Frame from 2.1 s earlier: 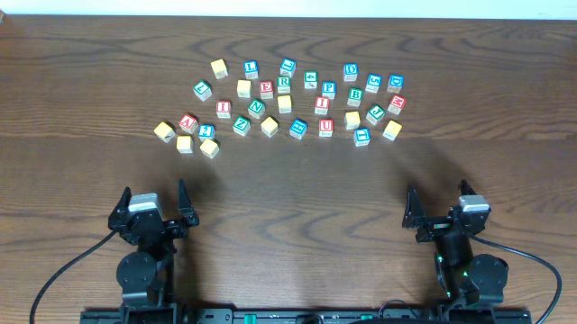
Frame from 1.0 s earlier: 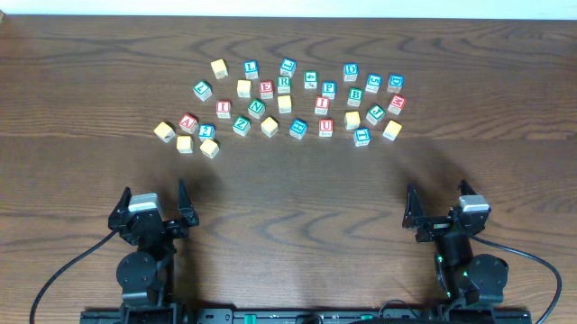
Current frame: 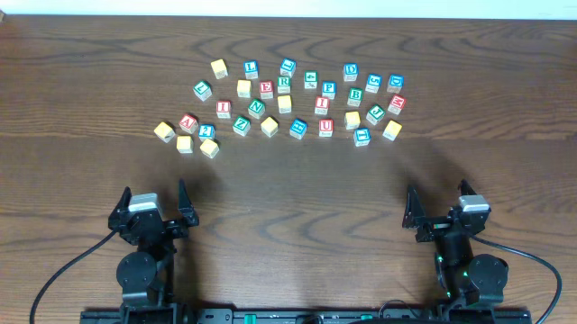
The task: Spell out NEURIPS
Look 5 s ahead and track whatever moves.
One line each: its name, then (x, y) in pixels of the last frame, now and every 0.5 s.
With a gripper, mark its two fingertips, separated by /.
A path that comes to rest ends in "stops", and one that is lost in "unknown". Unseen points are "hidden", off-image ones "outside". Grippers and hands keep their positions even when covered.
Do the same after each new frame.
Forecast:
robot's left gripper: (130, 189)/(179, 182) (130, 190)/(179, 182) (130, 189)/(179, 182) (129, 187)/(179, 179) (128, 153)/(182, 152) (137, 109)/(191, 109) (146, 110)/(196, 109) (148, 112)/(197, 110) (148, 111)/(197, 110) (150, 112)/(199, 110) (155, 114)/(202, 111)
robot's right gripper: (411, 185)/(459, 181) (411, 185)/(459, 181) (411, 185)/(459, 181) (411, 185)/(459, 181) (411, 185)/(459, 181) (411, 184)/(460, 180) (409, 181)/(459, 172) (413, 133)/(464, 124) (405, 73)/(452, 69) (358, 65)/(401, 60) (350, 65)/(392, 58)

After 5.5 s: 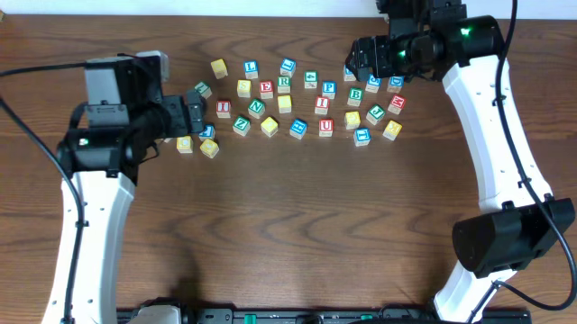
robot's left gripper: (157, 105)/(205, 103) (169, 101)/(217, 98) (212, 80)/(252, 83) (243, 90)/(267, 97) (246, 98)/(269, 104) (251, 102)/(269, 107) (253, 105)/(265, 109) (253, 104)/(265, 106) (253, 104)/(266, 106) (252, 101)/(269, 104) (255, 104)/(266, 106)
robot's right gripper: (349, 63)/(391, 59) (346, 69)/(386, 71) (353, 77)/(395, 80) (359, 92)/(403, 95) stops

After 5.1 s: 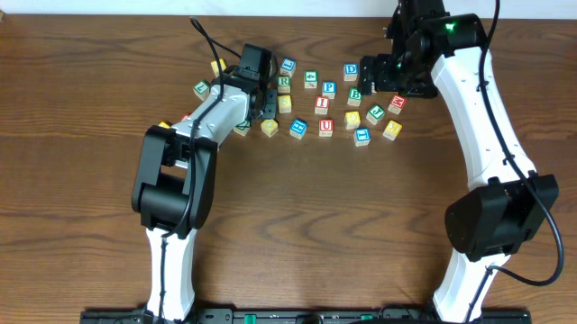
green N letter block: hidden hidden (249, 161) hidden hidden hidden (255, 173) (255, 173) hidden hidden hidden
robot's left gripper: (255, 104)/(266, 105) (235, 85)/(248, 87) (243, 157)/(255, 157) (247, 171)/(258, 171) (250, 166)/(261, 166) (247, 169)/(265, 170) (250, 166)/(263, 167) (251, 163)/(265, 164) (249, 171)/(262, 172) (257, 156)/(267, 157) (255, 160)/(266, 161)

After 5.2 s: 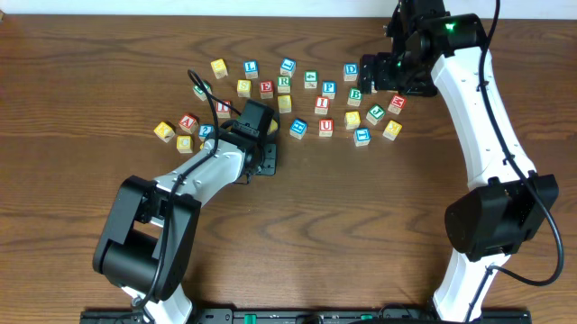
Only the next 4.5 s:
robot's left gripper: (253, 160)/(268, 162) (250, 148)/(266, 149) (200, 111)/(219, 108) (145, 108)/(165, 102) (146, 109)/(165, 103) (148, 112)/(167, 106) (152, 107)/(171, 102) (115, 109)/(135, 103) (108, 113)/(129, 105) (108, 113)/(129, 106)
robot's right gripper: (360, 85)/(404, 88) (360, 83)/(404, 86) (354, 77)/(397, 80) (303, 95)/(338, 95) (295, 101)/(326, 102) (294, 100)/(326, 101) (287, 115)/(305, 114) (258, 149)/(259, 148) (251, 174)/(251, 174) (257, 177)/(257, 177)

